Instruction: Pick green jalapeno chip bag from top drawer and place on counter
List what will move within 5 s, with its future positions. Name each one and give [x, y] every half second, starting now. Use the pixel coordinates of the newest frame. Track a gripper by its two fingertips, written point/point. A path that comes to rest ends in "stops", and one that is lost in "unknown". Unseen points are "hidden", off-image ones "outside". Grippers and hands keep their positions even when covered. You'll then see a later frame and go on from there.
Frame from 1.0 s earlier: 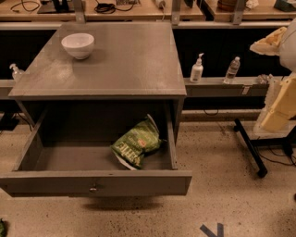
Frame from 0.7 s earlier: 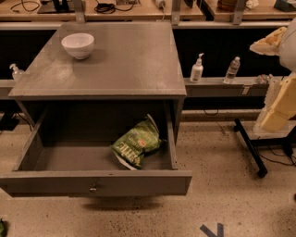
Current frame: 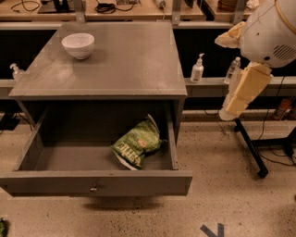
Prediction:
green jalapeno chip bag: [137, 143] [137, 143] [137, 143] [137, 143] [137, 143] [137, 143] [137, 143] [137, 143] [137, 144] [132, 141] [127, 138]
robot gripper: [216, 42]/[223, 117] [188, 50]/[192, 115] [186, 54]/[191, 117] [167, 86]/[180, 149] [152, 100]/[171, 161] [139, 107]/[163, 161] [123, 114]/[155, 156] [126, 123]/[155, 151] [133, 132]/[149, 146] [133, 129]/[144, 138] [133, 126]/[138, 131]

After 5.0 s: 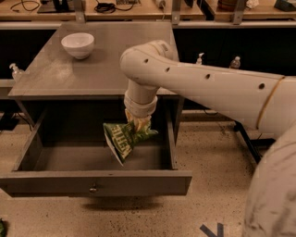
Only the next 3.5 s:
green jalapeno chip bag: [127, 138] [120, 119] [113, 100] [106, 76] [106, 55] [112, 59] [117, 63] [121, 65]
robot gripper: [133, 126]/[138, 131] [127, 107]/[133, 113] [122, 87]/[127, 95] [115, 65]/[120, 73] [115, 48]/[119, 55] [118, 42]/[125, 58] [121, 36]/[130, 61] [123, 32]/[134, 63]

